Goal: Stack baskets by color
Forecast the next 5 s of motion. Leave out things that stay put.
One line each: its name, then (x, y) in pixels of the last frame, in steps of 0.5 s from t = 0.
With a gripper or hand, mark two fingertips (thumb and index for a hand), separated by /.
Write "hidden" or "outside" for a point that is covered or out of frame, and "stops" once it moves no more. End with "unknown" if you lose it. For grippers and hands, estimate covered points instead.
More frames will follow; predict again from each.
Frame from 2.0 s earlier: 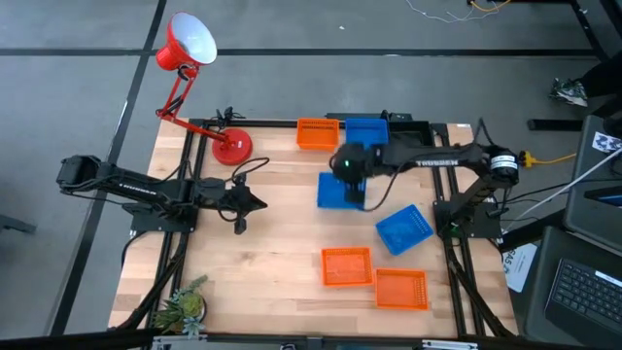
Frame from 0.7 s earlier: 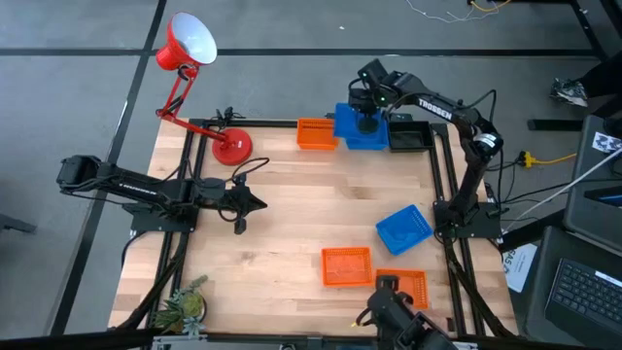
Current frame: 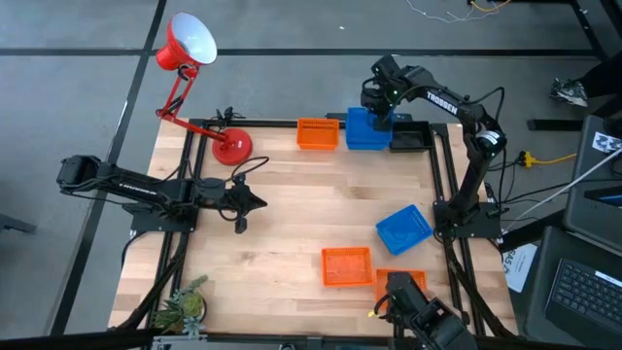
blue plastic basket: (369, 125) (369, 127) (367, 131) stops
hand on the right: (405, 304)/(418, 297) (405, 305)/(419, 296) (402, 306)/(421, 294) (399, 307)/(416, 292) (401, 318)/(418, 304) (402, 345)/(419, 333) outside (391, 344)/(406, 336) (391, 342)/(406, 332) outside outside
robot's right gripper: (369, 113)/(369, 113) (370, 115)/(370, 112) (370, 117)/(370, 111) (367, 109)/(368, 104) (369, 112)/(370, 108) (383, 147)/(384, 144) (370, 163)/(370, 159) (363, 155)/(363, 152) (367, 156)/(367, 153) (396, 188)/(396, 184) (396, 204)/(395, 200)

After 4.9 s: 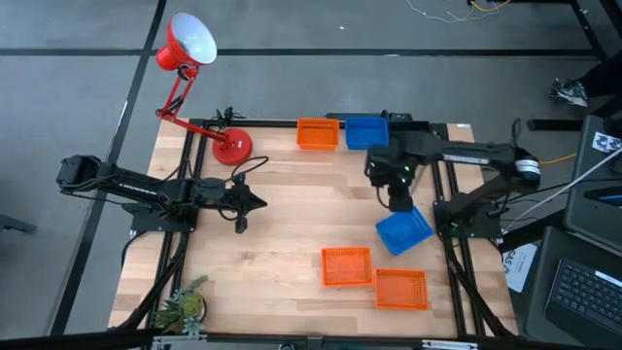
blue plastic basket: (404, 229) (404, 229) (404, 229) (404, 229) (404, 229) (405, 231) (375, 167) (370, 123) (371, 123) (370, 126) (369, 128)
hand on the right: outside outside outside outside outside outside outside (410, 335)/(423, 326) (400, 314)/(414, 302) (396, 310)/(408, 297) (393, 311)/(404, 295)
robot's right gripper: (393, 197)/(393, 193) (402, 212)/(402, 208) (399, 215)/(397, 207) (395, 219)/(392, 210) (401, 220)/(398, 212) (400, 218)/(400, 218) (375, 151)/(375, 151) (364, 101)/(364, 101) (369, 107)/(369, 107) (373, 118)/(373, 117) (373, 118)/(373, 110)

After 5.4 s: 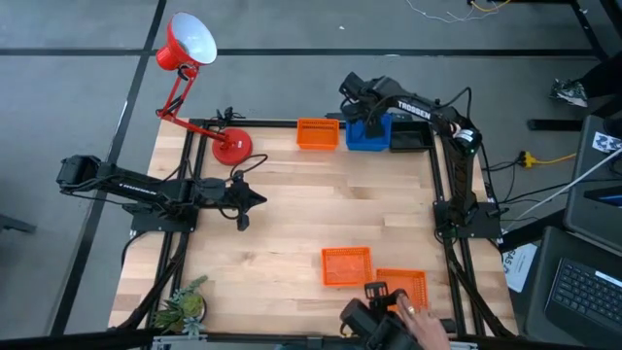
robot's right gripper: (370, 119)/(369, 110) (365, 107)/(366, 98) (364, 106)/(365, 98) (356, 111)/(358, 102) (362, 97)/(365, 88) (369, 148)/(372, 140) (368, 171)/(370, 164) (357, 163)/(360, 156) (356, 157)/(359, 150) (348, 175)/(351, 169) (367, 194)/(370, 188)

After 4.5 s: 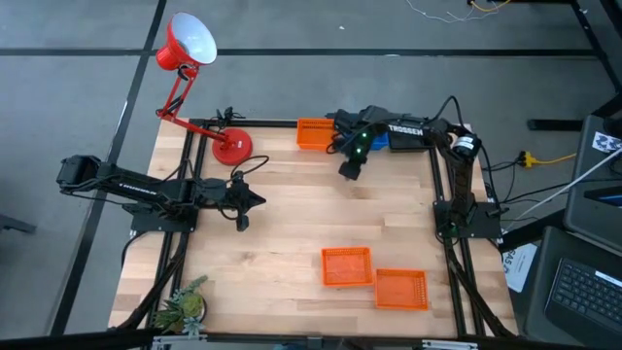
orange plastic basket: (401, 289) (401, 289) (401, 289) (401, 289) (401, 289) (407, 264) (384, 218) (344, 187) (339, 184) stops
robot's right gripper: (347, 177)/(350, 172) (369, 194)/(372, 188) (395, 206)/(401, 199) (399, 248)/(406, 243) (399, 290)/(403, 284) (407, 267)/(412, 262) (377, 217)/(383, 213) (325, 178)/(329, 174) (338, 194)/(339, 187) (359, 253)/(358, 245) (341, 275)/(341, 267)

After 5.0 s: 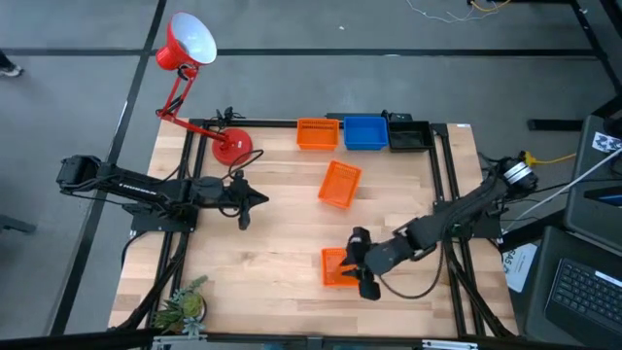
orange plastic basket: (347, 266) (347, 265) (341, 251) (326, 223) (318, 210) (318, 210) (318, 210) (318, 210) (316, 211) (307, 218) (300, 223)
robot's left gripper: (269, 199)/(269, 199) (268, 200)/(268, 200) (268, 200)/(268, 200) (268, 200)/(268, 200) (268, 200)/(268, 200) (272, 195)/(272, 195) (304, 182)/(304, 182) (331, 179)/(332, 184) (328, 168)/(332, 172) (323, 174)/(327, 178) (331, 171)/(331, 171)
robot's right gripper: (341, 274)/(341, 266) (346, 271)/(346, 263) (344, 255)/(344, 247) (320, 219)/(322, 213) (302, 204)/(304, 197) (355, 203)/(357, 195) (379, 224)/(383, 217) (385, 236)/(388, 230) (385, 245)/(387, 238) stops

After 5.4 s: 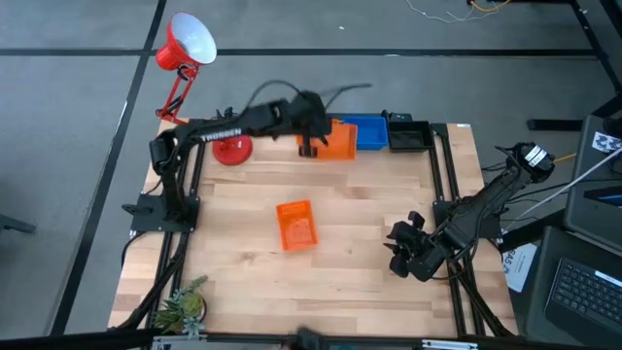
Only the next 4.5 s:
orange plastic basket: (332, 141) (324, 129) (318, 122) (317, 128) (318, 131) (320, 134) stops
hand on the left: outside outside (275, 300)/(266, 289) (279, 302)/(269, 289) (282, 302)/(272, 288) (294, 307)/(283, 292) (304, 314)/(294, 299) outside outside outside
robot's left gripper: (324, 123)/(324, 123) (307, 105)/(307, 105) (311, 109)/(311, 109) (311, 113)/(311, 113) (312, 113)/(312, 117) (316, 104)/(317, 108) (323, 111)/(323, 114) (300, 160)/(300, 163) (302, 197)/(298, 202) (301, 206)/(297, 211)

